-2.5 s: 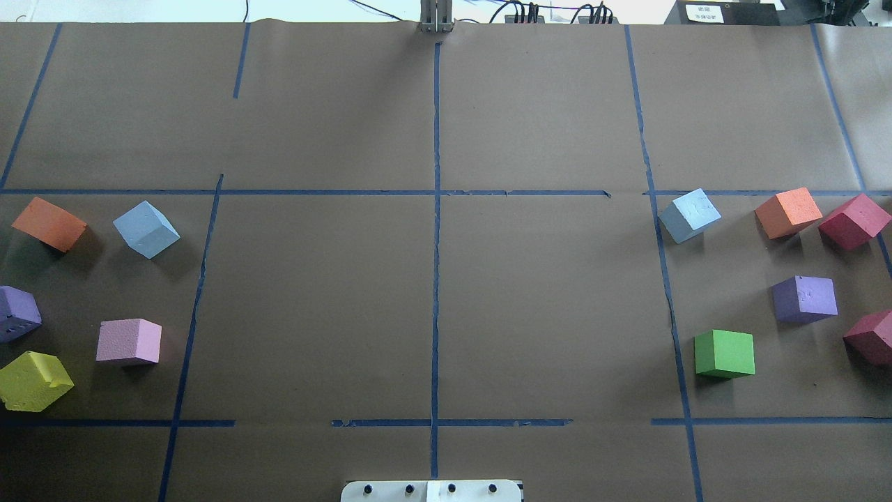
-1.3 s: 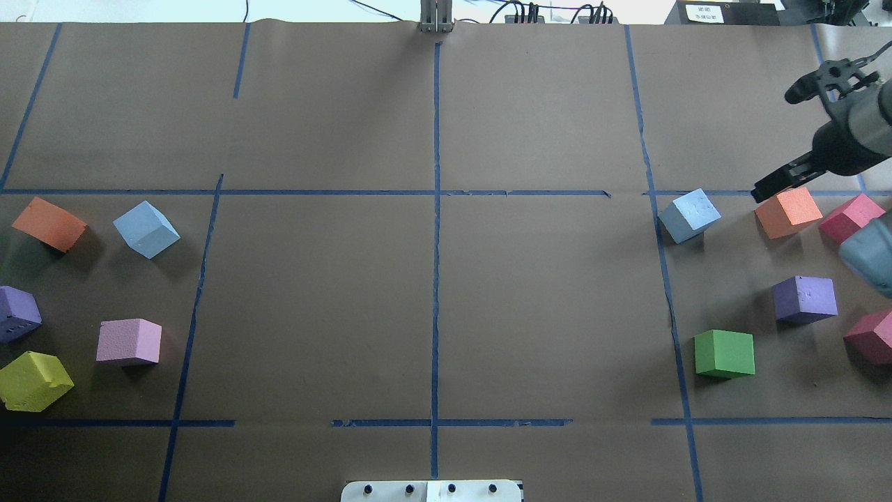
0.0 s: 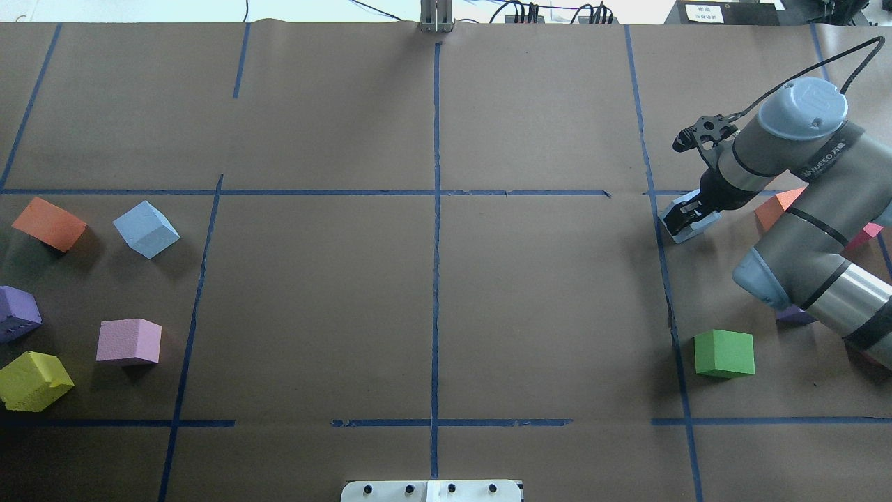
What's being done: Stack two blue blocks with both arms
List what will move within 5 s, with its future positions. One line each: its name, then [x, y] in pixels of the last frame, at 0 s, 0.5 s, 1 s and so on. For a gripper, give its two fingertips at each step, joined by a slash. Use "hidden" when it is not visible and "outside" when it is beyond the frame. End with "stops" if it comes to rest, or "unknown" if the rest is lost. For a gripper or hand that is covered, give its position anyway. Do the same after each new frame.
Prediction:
light blue block: [689, 216] [655, 207] [540, 200] [430, 222] [429, 228] [436, 230] stops
robot's right gripper: [669, 231]/[707, 213] [643, 215]/[669, 207] [524, 202]/[553, 202] [412, 222]/[441, 226] [413, 233]/[442, 236] [418, 235]/[451, 237] [405, 203]/[458, 206] [505, 126]/[563, 123] [738, 109]/[790, 92] outside outside

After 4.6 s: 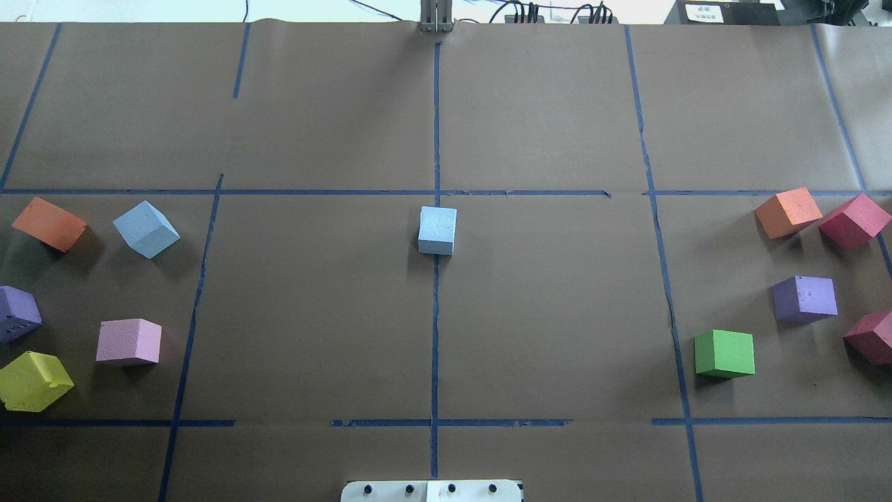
light blue block: [146, 229] [146, 229] [146, 229] [146, 229] [146, 229] [148, 230] [153, 232] [180, 223] [245, 189] [312, 198] [379, 212]
robot's left gripper: outside outside/[14, 178] [85, 186]/[129, 206] [105, 194]/[141, 221] [116, 207]/[149, 235] [127, 222]/[159, 250] [143, 231]/[167, 251] [164, 222]/[184, 236] [229, 186]/[258, 195] [362, 207]/[395, 208] [411, 223]/[445, 225]

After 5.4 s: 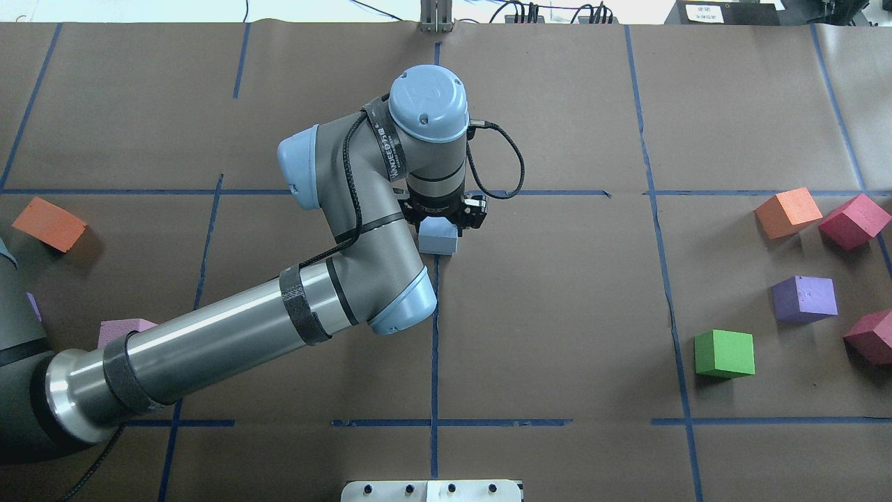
robot's left gripper: [421, 227]/[458, 231] [418, 222]/[455, 227] [394, 185]/[450, 188] [266, 166]/[323, 177] [12, 142]/[61, 166] outside outside stops

